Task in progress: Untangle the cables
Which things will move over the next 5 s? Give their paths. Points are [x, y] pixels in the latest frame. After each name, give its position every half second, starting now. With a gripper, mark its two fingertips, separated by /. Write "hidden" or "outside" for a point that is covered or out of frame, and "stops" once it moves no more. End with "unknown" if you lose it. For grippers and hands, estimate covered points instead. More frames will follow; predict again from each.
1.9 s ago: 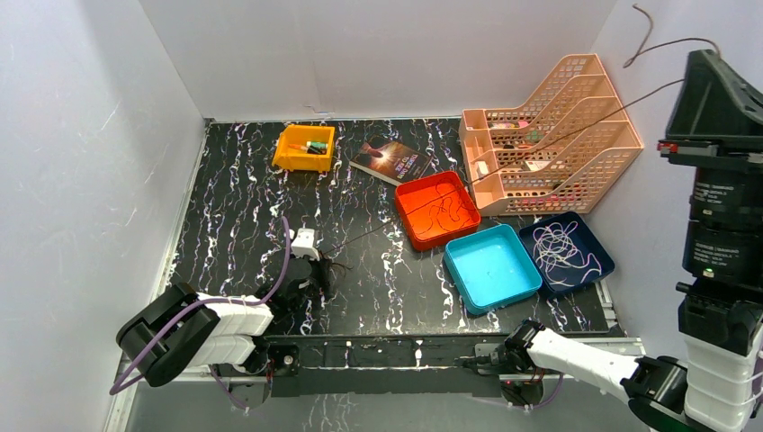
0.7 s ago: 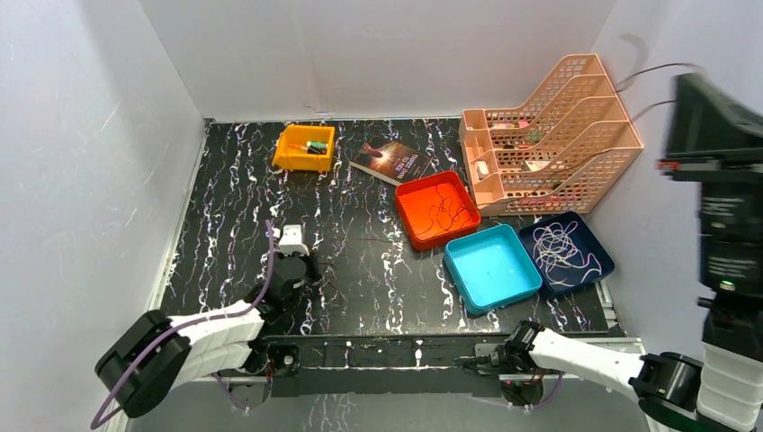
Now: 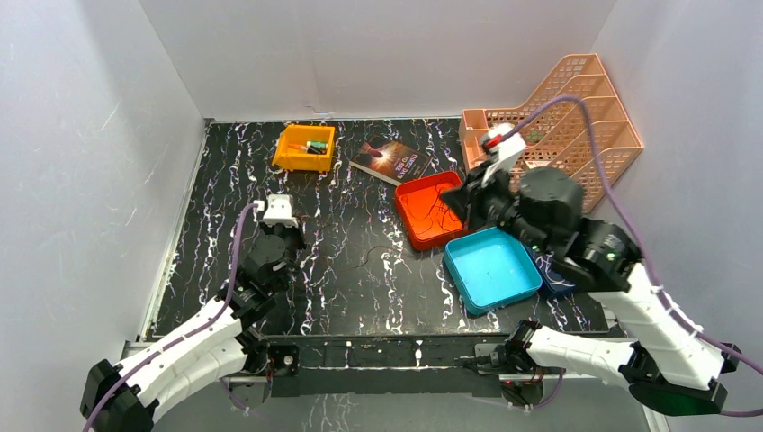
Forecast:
thin dark cable: [384, 251] [379, 279] [377, 284] [379, 284] [379, 283] [379, 281] [390, 279] [406, 281] [411, 294] stops
robot's left gripper: [297, 210]/[299, 210] [306, 206]/[308, 207] [314, 208]/[315, 208] [317, 210]/[319, 211] [316, 212]/[318, 213] [305, 236]/[311, 236] [299, 236]/[326, 237] [297, 230]/[330, 230] stops
robot's right gripper: [439, 193]/[439, 193] [417, 254]/[433, 246] [374, 251]/[386, 231] [330, 239]/[336, 218] [326, 218]/[326, 218] [349, 226]/[349, 226] [405, 218]/[405, 218] [414, 265]/[414, 265] [408, 268]/[426, 259] [391, 268]/[416, 248] [390, 286]/[414, 267]

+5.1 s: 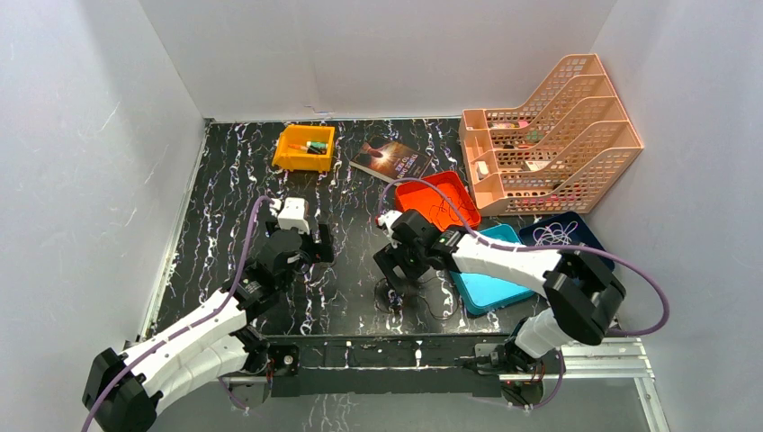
thin dark cable: [412, 297] [412, 297] [406, 293] [400, 293] [399, 294] [399, 295] [400, 297] [401, 299] [402, 301] [397, 288] [413, 264]
robot's right gripper: [390, 284]/[413, 265] [394, 276]/[410, 265] [404, 264]/[404, 264] [396, 275]/[396, 275] [386, 299]/[396, 285] [375, 300]/[398, 278] [376, 309]/[400, 290] [380, 302]/[392, 293] [384, 295]/[384, 295] [375, 259]/[375, 259] [409, 217]/[409, 217]

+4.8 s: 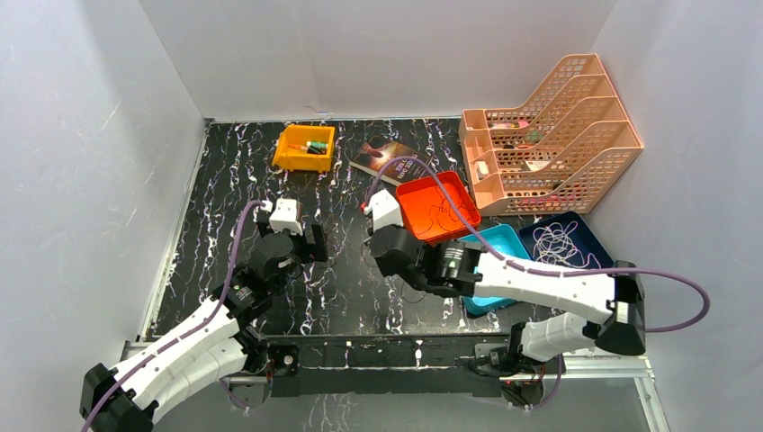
thin dark cable: [393, 271] [441, 255] [476, 253] [493, 255] [487, 262] [483, 267] stops
thin brown cable: [320, 268] [320, 268] [320, 268] [320, 268] [320, 268] [320, 268] [320, 268] [321, 267] [332, 249] [341, 235] [341, 233]
thin brown cable: [322, 277] [322, 277] [322, 277] [322, 277] [322, 277] [322, 277] [322, 277] [323, 275] [330, 260] [336, 247] [338, 246]
robot's left gripper: [291, 229]/[326, 232] [291, 229]/[325, 232] [293, 230]/[328, 233] [295, 228]/[329, 232] [294, 227]/[328, 231] [295, 228]/[329, 232] [296, 228]/[330, 233] [298, 228]/[334, 230] [312, 236]/[343, 242] [314, 241]/[335, 248] [321, 236]/[327, 238]
robot's right gripper: [378, 248]/[378, 248] [429, 209]/[429, 209] [489, 208]/[489, 208] [481, 223]/[481, 223] [470, 229]/[470, 229] [473, 241]/[473, 241] [467, 238]/[489, 239] [454, 216]/[474, 216] [446, 223]/[463, 222] stops

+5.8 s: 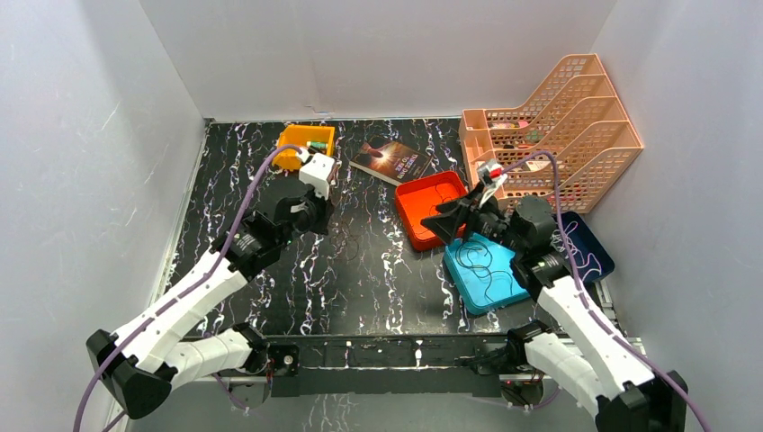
thin brown cable: [340, 230] [349, 241] [355, 246] [355, 246] [355, 249] [358, 244] [360, 238] [360, 234] [359, 231] [358, 228] [357, 221]
thin brown cable: [341, 245] [352, 253] [361, 255] stops
robot's left gripper: [333, 206]/[335, 207] [351, 217]/[352, 218] [355, 218]/[356, 220] [356, 219]/[357, 220] [351, 223]/[355, 227] [335, 212]/[359, 232] [337, 204]/[360, 220] [354, 210]/[358, 214] [352, 202]/[354, 203] [349, 195]/[351, 196] [351, 191]/[352, 192]
robot's right gripper: [422, 218]/[436, 206] [375, 238]/[385, 218] [371, 205]/[383, 205] [366, 205]/[372, 207] [370, 204]/[370, 204] [377, 177]/[377, 177] [376, 182]/[376, 182] [379, 185]/[379, 185] [388, 196]/[397, 192] [382, 229]/[394, 213] [357, 227]/[364, 214]

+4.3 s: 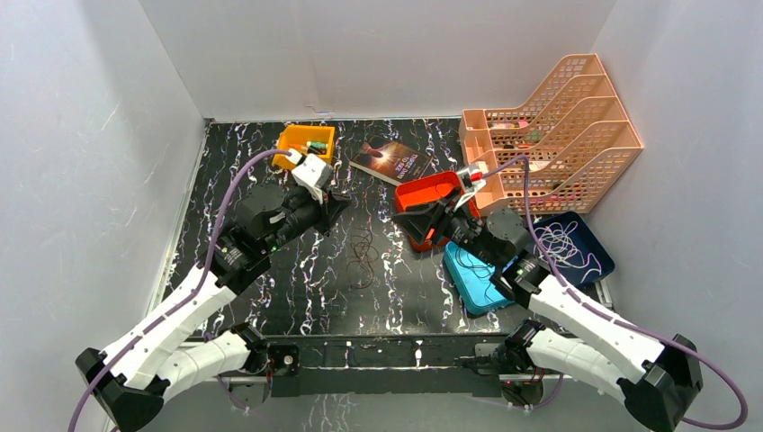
thin brown cable: [358, 229] [358, 227] [355, 205] [352, 177] [347, 153] [340, 132] [340, 108] [321, 83] [317, 82] [317, 105] [319, 130]
thin brown cable: [361, 259] [365, 260] [362, 248] [361, 236] [362, 228] [365, 235] [372, 259] [381, 280] stops
robot's left gripper: [350, 199]/[351, 200] [350, 192]/[351, 193] [351, 186]/[353, 187] [355, 146]/[357, 147] [346, 106]/[348, 107] [335, 77]/[337, 78] [314, 41]/[317, 43] [316, 7]/[319, 9] outside [288, 8]/[291, 10] [293, 55]/[295, 56]
robot's right gripper: [393, 215]/[405, 207] [367, 234]/[378, 217] [354, 221]/[359, 214] [349, 220]/[351, 216] [349, 231]/[350, 230] [356, 252]/[357, 252] [368, 279]/[368, 279] [378, 299]/[378, 299] [379, 298]/[379, 298] [369, 280]/[382, 267] [372, 244]/[391, 221]

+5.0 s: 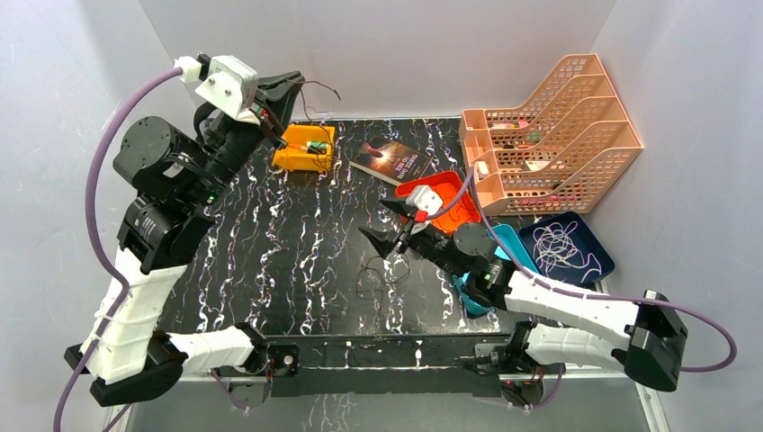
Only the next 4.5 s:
thin brown cable: [318, 129] [330, 145] [334, 154] [346, 178] [381, 196] [423, 210] [445, 222] [467, 240] [481, 260] [488, 265]
robot's left gripper: [302, 74]/[304, 75] [322, 93]/[324, 95] [316, 103]/[318, 105] [355, 143]/[356, 144] [392, 174]/[393, 174] [426, 207]/[427, 207] [455, 228]/[456, 229] [472, 238]/[473, 239] [476, 239]/[477, 240] [484, 246]/[485, 247]
robot's right gripper: [359, 225]/[379, 199] [341, 222]/[356, 195] [357, 206]/[357, 206] [404, 198]/[404, 198] [448, 212]/[448, 212] [502, 228]/[502, 228] [511, 243]/[511, 243] [508, 253]/[511, 254] [512, 230]/[530, 243] [524, 216]/[543, 227]

